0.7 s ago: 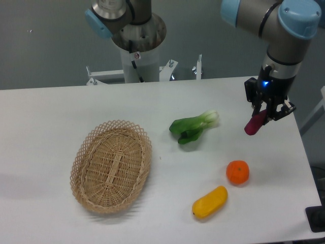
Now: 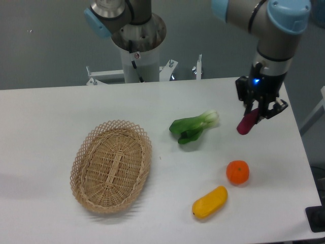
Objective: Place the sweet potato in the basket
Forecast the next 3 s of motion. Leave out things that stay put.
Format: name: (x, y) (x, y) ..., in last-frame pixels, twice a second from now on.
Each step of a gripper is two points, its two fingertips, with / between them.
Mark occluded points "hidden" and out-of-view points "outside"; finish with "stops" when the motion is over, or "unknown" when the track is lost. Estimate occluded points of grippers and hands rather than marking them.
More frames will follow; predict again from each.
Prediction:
purple sweet potato: (248, 122) (197, 144) (155, 157) (116, 167) stops
gripper: (259, 118)/(252, 113) (206, 138)/(199, 133) (148, 161)/(141, 158) (124, 163)/(118, 159) (122, 165)/(114, 159) (144, 170)/(121, 156) (217, 157)/(187, 147)

